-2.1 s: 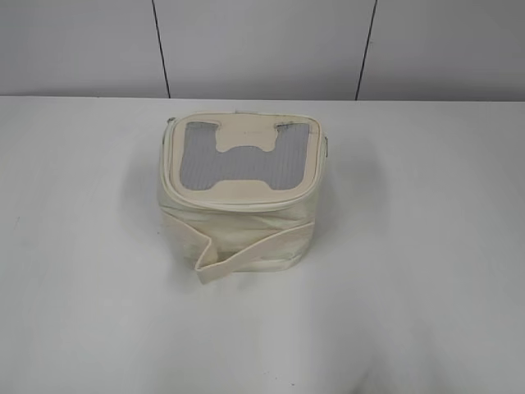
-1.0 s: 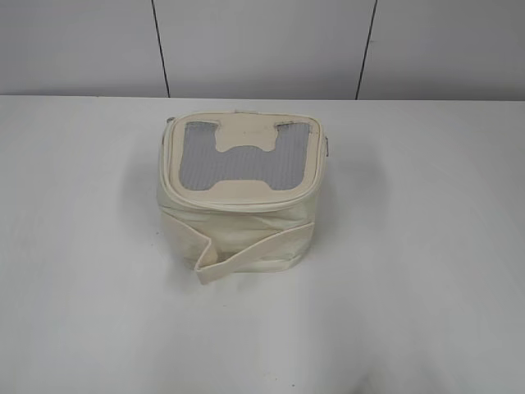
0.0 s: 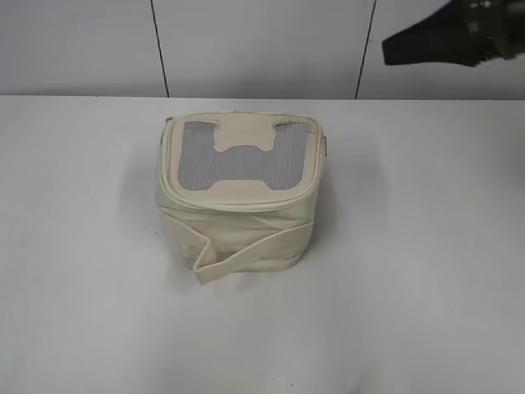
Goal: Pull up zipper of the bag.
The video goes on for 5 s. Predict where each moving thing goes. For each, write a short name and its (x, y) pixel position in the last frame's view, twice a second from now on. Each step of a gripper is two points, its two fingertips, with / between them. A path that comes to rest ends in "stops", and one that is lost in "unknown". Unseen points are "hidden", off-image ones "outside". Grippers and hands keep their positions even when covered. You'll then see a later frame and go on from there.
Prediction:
robot's left gripper: outside outside outside outside outside (68, 95)/(84, 102) (134, 138)/(148, 152) (154, 132)/(167, 148) (151, 122)/(165, 138) (156, 129)/(168, 146) (167, 128)/(177, 148)
robot's right gripper: (384, 49)/(399, 46) (232, 87)/(245, 79) (222, 119)/(234, 111) (229, 122)/(232, 120) stops

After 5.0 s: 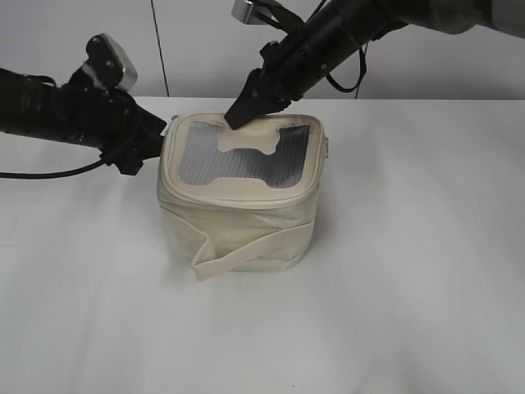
metal zipper pull with ring: (171, 121) (173, 122) (166, 130) (151, 143) (136, 172) (158, 213) (218, 230) (229, 236) (229, 239) (225, 236) (221, 234)
robot's left gripper: (165, 129)/(176, 148) (183, 142)/(183, 143) (165, 150)/(165, 150) (140, 155)/(140, 155) (119, 191)/(119, 191) (133, 232)/(133, 232) (217, 248)/(217, 248) (229, 233)/(243, 254) (164, 96)/(182, 105) (246, 77)/(255, 88) (256, 123)/(263, 132)
robot's right gripper: (230, 122)/(232, 121) (231, 123)/(232, 122) (231, 122)/(232, 121) (229, 120)/(231, 120) (223, 120)/(224, 120) (221, 119)/(223, 119) (222, 119)/(224, 119) (231, 94)/(252, 97) (338, 91)/(358, 101) (345, 168)/(364, 171) (344, 167)/(363, 168)

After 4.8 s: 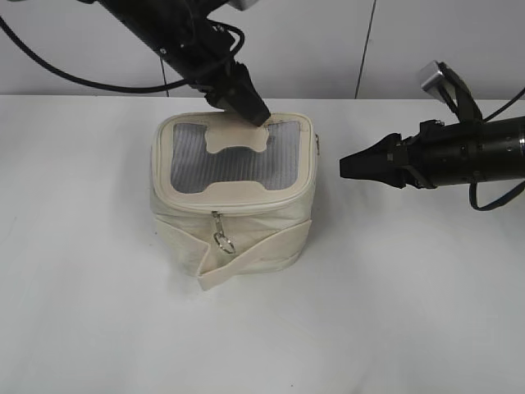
metal zipper pull with ring: (317, 145) hidden hidden hidden hidden hidden (315, 162) (320, 168) (314, 194) (271, 226) (215, 235)
robot's left gripper: (257, 110)/(265, 120) (254, 131)/(255, 132) (255, 130)/(256, 131) (255, 130)/(256, 131) (255, 130)/(256, 131) (255, 130)/(256, 131) (255, 129)/(256, 131) (255, 130)/(256, 131) (255, 129)/(256, 131) (261, 127)/(263, 128) (263, 126)/(266, 128)
robot's right gripper: (344, 167)/(363, 169) (344, 165)/(362, 164) (315, 177)/(334, 169) (303, 167)/(321, 158) (302, 160)/(320, 151) (299, 153)/(312, 147) (304, 168)/(304, 167) (321, 184)/(322, 184) (339, 212)/(339, 212) (263, 255)/(263, 255) (195, 271)/(207, 264)

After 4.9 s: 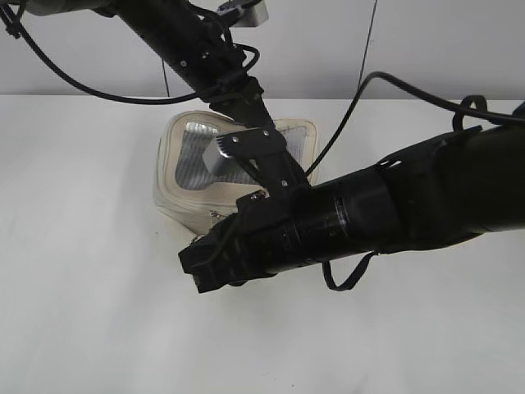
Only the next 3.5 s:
metal zipper pull with ring: (206, 234) (244, 237) stops
robot's left gripper: (268, 130)/(269, 131) (210, 57)/(217, 58) (94, 118)/(106, 121) outside stops
robot's right gripper: (183, 263)/(185, 262) (294, 214)/(326, 209) (419, 264)/(460, 256) outside outside stops

